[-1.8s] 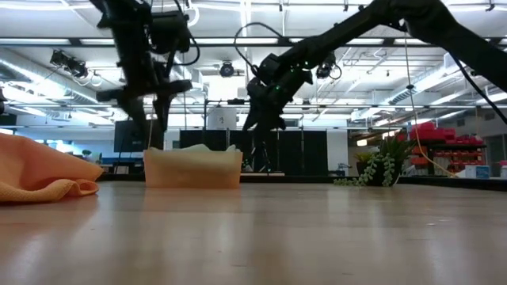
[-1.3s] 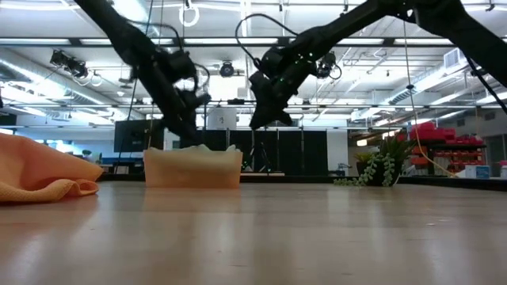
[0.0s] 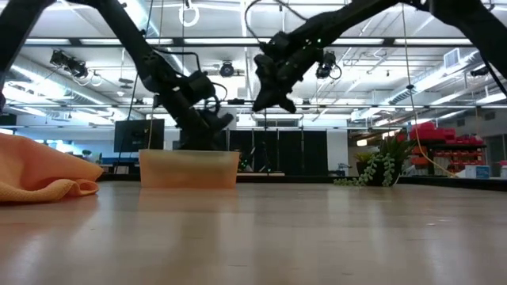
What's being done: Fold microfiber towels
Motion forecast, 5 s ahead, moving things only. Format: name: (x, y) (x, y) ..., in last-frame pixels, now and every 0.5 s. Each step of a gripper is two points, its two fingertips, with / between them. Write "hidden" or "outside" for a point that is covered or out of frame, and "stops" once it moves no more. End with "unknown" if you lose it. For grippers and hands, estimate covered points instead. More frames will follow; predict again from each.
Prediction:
orange microfiber towel: (38, 171) (38, 171) (38, 171) (38, 171) (40, 171) (69, 150) (132, 124) (186, 136) (239, 149) (271, 157) (271, 157)
robot's left gripper: (223, 163)/(223, 163) (201, 131)/(203, 130) (102, 147)/(101, 144) (79, 173)/(72, 172) (74, 186)/(66, 186) (87, 128)/(87, 127) outside (227, 44)/(228, 43) (226, 69)/(227, 67) (219, 71)/(219, 70) (219, 72)/(219, 71)
robot's right gripper: (251, 111)/(252, 112) (280, 61)/(280, 62) (315, 37)/(315, 38) (417, 8)/(417, 10) outside (390, 5)/(390, 6) (383, 37)/(383, 38) (401, 50)/(399, 55) (353, 145)/(348, 137) (336, 168)/(333, 152) (327, 174)/(326, 161)

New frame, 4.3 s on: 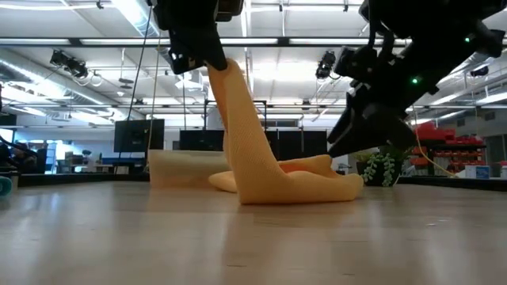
robot's right gripper: (331, 155)/(331, 142) (335, 167)/(333, 152) (301, 140)/(307, 134) (307, 144)/(309, 138) (316, 161)/(310, 147) (301, 172)/(293, 157) (278, 156)/(275, 145) (275, 161)/(274, 158) (278, 166)/(277, 158) (285, 173)/(284, 166) (276, 144)/(276, 143)

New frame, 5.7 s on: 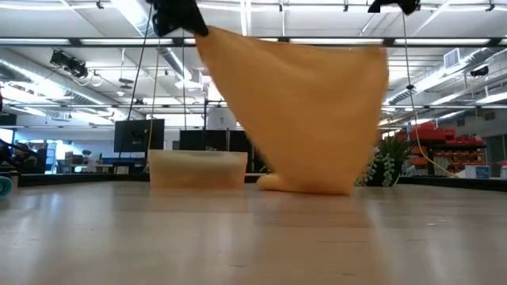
orange microfiber towel: (307, 107) (193, 122) (197, 127) (202, 132) (203, 135) (202, 138) (269, 101) (299, 77) (312, 83) (293, 143) (281, 194)
robot's left gripper: (206, 36)/(206, 35) outside (217, 30)/(218, 29) (204, 35)/(204, 34) (204, 41)/(204, 41) (205, 49)/(205, 48) (218, 26)/(219, 25) outside outside (149, 104)/(150, 103) (157, 118)/(157, 117)
robot's right gripper: (369, 6)/(368, 9) (351, 28)/(351, 32) (282, 39)/(283, 46) (229, 103)/(240, 118) (228, 126)/(238, 134) (225, 122)/(229, 125) (283, 32)/(283, 33) outside outside outside outside

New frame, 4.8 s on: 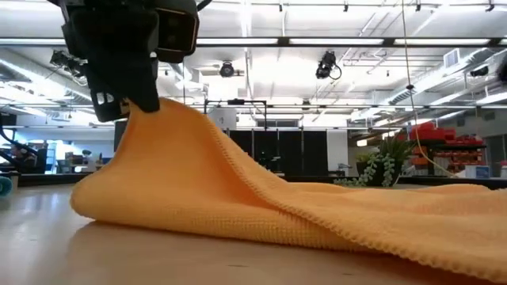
orange microfiber towel: (273, 194) (297, 195) (295, 195) (295, 196) (325, 184) (353, 190) (360, 187) (364, 193) stops
robot's left gripper: (153, 111)/(153, 109) (182, 124)/(182, 123) (179, 123)/(179, 122) (179, 123)/(179, 121) (194, 116)/(194, 114) (228, 146)/(228, 146) (235, 158)/(235, 158) (238, 161)/(243, 155) (238, 151)/(242, 139) (229, 210)/(229, 210) (222, 218)/(222, 218)
robot's right gripper: outside outside outside outside outside outside (468, 168)/(468, 168) (467, 186)/(467, 186) (453, 178)/(453, 179) (455, 179)/(455, 179) (475, 181)/(481, 183)

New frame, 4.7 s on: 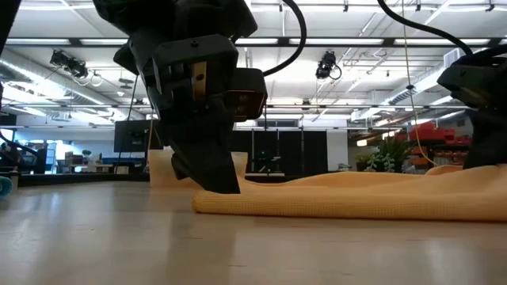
orange microfiber towel: (364, 196) (364, 197) (305, 206) (305, 206) (305, 208) (285, 204) (273, 202) stops
robot's left gripper: (224, 216)/(225, 216) (221, 218)/(221, 218) (126, 210)/(125, 209) (130, 201)/(129, 200) (146, 208)/(146, 208) (200, 150)/(201, 150) (192, 198)/(192, 198) (192, 198)/(193, 198) (191, 199)/(191, 198) (188, 199)/(188, 199) (183, 200)/(184, 200)
robot's right gripper: (468, 180)/(468, 180) (478, 176)/(497, 183) (425, 141)/(437, 152) (365, 181)/(365, 181) (395, 184)/(395, 184) (380, 143)/(380, 143) (374, 154)/(381, 163) (366, 170)/(382, 184) (373, 182)/(392, 196) (376, 185)/(377, 186) (402, 170)/(403, 170)

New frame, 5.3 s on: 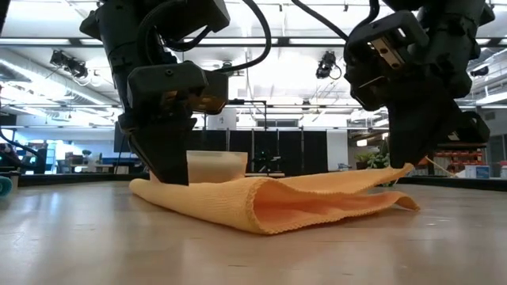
orange microfiber towel: (275, 201) (273, 203) (273, 204) (272, 205) (273, 205) (271, 207) (275, 210) (225, 213) (190, 215) stops
robot's left gripper: (184, 200)/(185, 200) (185, 200)/(185, 200) (185, 200)/(185, 200) (178, 202)/(179, 202) (219, 132)/(218, 129) (220, 196)/(220, 194) (156, 255)/(155, 254) (34, 273)/(32, 272) (122, 119)/(120, 115) (150, 169)/(160, 160) (154, 193)/(174, 179)
robot's right gripper: (400, 168)/(404, 171) (382, 130)/(391, 140) (384, 194)/(385, 195) (409, 197)/(409, 197) (405, 210)/(405, 210) (400, 215)/(400, 215) (430, 220)/(430, 220) (437, 194)/(437, 194) (302, 149)/(303, 151) (273, 155)/(288, 171) (267, 176)/(286, 192)

